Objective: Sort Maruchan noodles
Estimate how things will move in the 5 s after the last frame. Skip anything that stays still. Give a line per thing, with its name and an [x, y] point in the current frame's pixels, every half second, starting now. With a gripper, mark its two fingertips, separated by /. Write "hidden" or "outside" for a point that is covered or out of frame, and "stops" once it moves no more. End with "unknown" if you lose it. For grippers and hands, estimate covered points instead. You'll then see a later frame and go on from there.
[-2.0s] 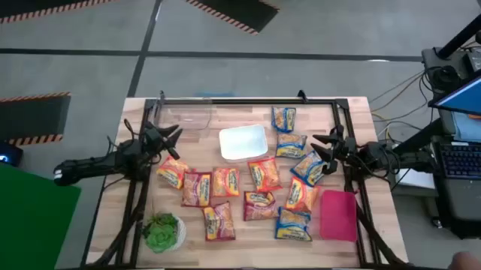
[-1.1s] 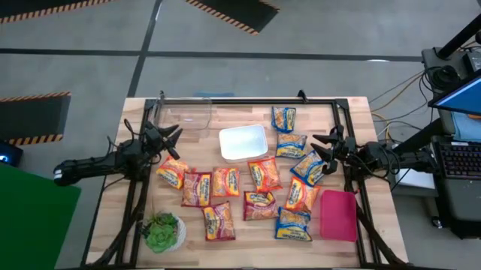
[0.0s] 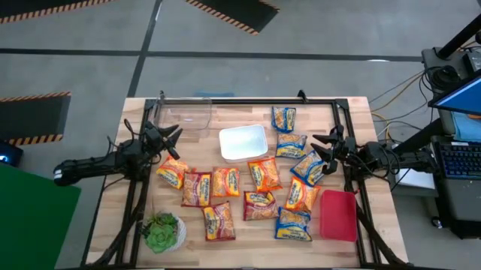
robot's left gripper: [179, 126]/[182, 129] [179, 126]/[182, 129] [179, 126]/[182, 129] [177, 124]/[179, 124] [177, 123]/[177, 125] [180, 129]/[179, 132] [201, 134]/[201, 138] [222, 139]/[223, 144] [227, 143]/[228, 148] [226, 142]/[227, 147] [227, 152]/[227, 157]
robot's right gripper: [306, 146]/[308, 139] [306, 146]/[308, 139] [306, 146]/[308, 139] [306, 146]/[308, 139] [306, 146]/[308, 139] [309, 142]/[310, 136] [311, 138]/[311, 133] [294, 144]/[295, 140] [297, 146]/[302, 144] [301, 152]/[306, 149] [299, 182]/[304, 178]

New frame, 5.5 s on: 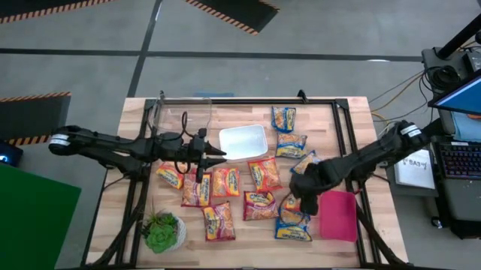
orange noodle packet: [301, 196] [301, 196] [301, 196] [301, 196] [300, 197] [300, 197] [300, 197] [300, 197] [295, 197] [290, 196] [290, 192]
robot's left gripper: [226, 155]/[226, 160] [227, 155]/[227, 160] [227, 155]/[227, 160] [228, 155]/[228, 160] [228, 155]/[228, 160] [228, 155]/[228, 159] [228, 154]/[228, 159] [233, 162]/[232, 167] [237, 174]/[236, 179] [237, 177]/[235, 182] [250, 183]/[249, 187]
robot's right gripper: [304, 200]/[305, 193] [301, 204]/[302, 197] [299, 203]/[300, 196] [299, 200]/[299, 199] [298, 200]/[298, 200] [298, 197]/[298, 197] [298, 196]/[298, 196] [301, 205]/[304, 201] [301, 203]/[301, 202] [284, 188]/[284, 188] [299, 182]/[299, 182]

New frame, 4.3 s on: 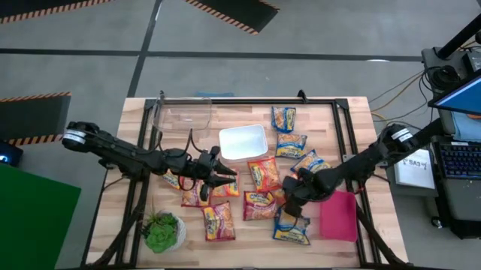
orange noodle packet: [289, 197] [290, 194] [290, 190] [290, 189] [291, 189] [289, 190] [287, 191] [285, 191] [285, 188] [269, 172] [241, 142]
robot's left gripper: [237, 175]/[236, 180] [241, 180]/[240, 184] [268, 187]/[267, 192] [277, 194]/[277, 198] [280, 196]/[280, 200] [278, 193]/[278, 198] [269, 187]/[268, 192] [257, 184]/[257, 189] [238, 176]/[238, 181] [206, 163]/[205, 167] [188, 155]/[187, 160]
robot's right gripper: [287, 194]/[287, 194] [292, 185]/[292, 185] [305, 183]/[305, 182] [308, 187]/[313, 182] [300, 192]/[308, 184] [293, 195]/[300, 186] [292, 192]/[296, 188] [293, 191]/[295, 189] [292, 187]/[293, 186] [278, 177]/[278, 175] [250, 140]/[251, 138]

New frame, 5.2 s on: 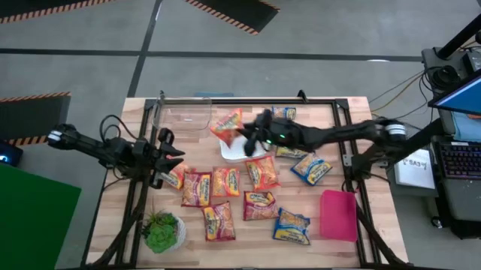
orange noodle packet: [228, 127] [201, 109] [194, 107] [195, 111] [199, 118] stops
robot's left gripper: [185, 154]/[184, 159] [184, 156]/[183, 161] [184, 156]/[183, 161] [184, 156]/[183, 161] [184, 157]/[183, 161] [187, 155]/[186, 159] [200, 149]/[200, 151] [216, 176]/[216, 176] [215, 192]/[215, 192] [205, 188]/[206, 191] [201, 170]/[204, 181]
robot's right gripper: [236, 126]/[237, 124] [210, 107]/[211, 105] [202, 105]/[203, 103] [202, 107]/[205, 104] [201, 109]/[207, 103] [208, 121]/[210, 114] [244, 153]/[244, 150] [265, 170]/[265, 168] [270, 174]/[270, 173] [275, 174]/[275, 173] [276, 175]/[276, 173]

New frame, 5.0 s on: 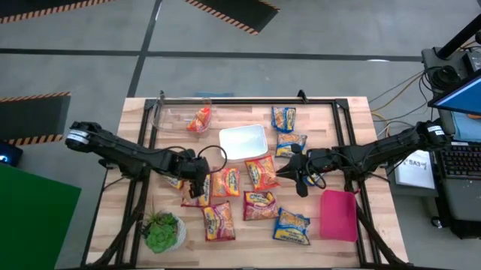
maroon noodle packet: [197, 189] [197, 189] [198, 188] [201, 185] [214, 177] [214, 174] [214, 172] stops
robot's left gripper: [201, 171]/[204, 181] [201, 173]/[203, 182] [201, 176]/[202, 181] [204, 178]/[204, 178] [214, 169]/[214, 169] [217, 171]/[217, 171] [219, 169]/[223, 179] [217, 164]/[224, 174] [220, 170]/[220, 170] [226, 177]/[226, 177] [218, 173]/[220, 179]

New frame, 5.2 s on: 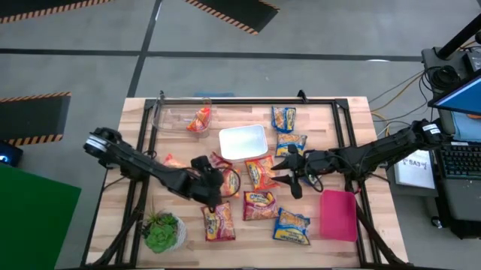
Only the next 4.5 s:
maroon noodle packet: [215, 170] [216, 170] [219, 177] [224, 184] [230, 190] [232, 195] [240, 196] [275, 190] [307, 194] [338, 198]
robot's left gripper: [218, 169]/[222, 181] [218, 171]/[220, 176] [220, 172]/[220, 172] [224, 184]/[224, 184] [228, 188]/[228, 188] [230, 190]/[230, 190] [223, 178]/[225, 189] [220, 164]/[224, 176] stops
robot's right gripper: [271, 178]/[271, 170] [271, 178]/[271, 170] [268, 177]/[267, 170] [251, 182]/[250, 173] [240, 189]/[238, 174] [236, 189]/[236, 186] [248, 185]/[248, 184] [295, 187]/[295, 186] [325, 207]/[325, 206] [349, 197]/[349, 197]

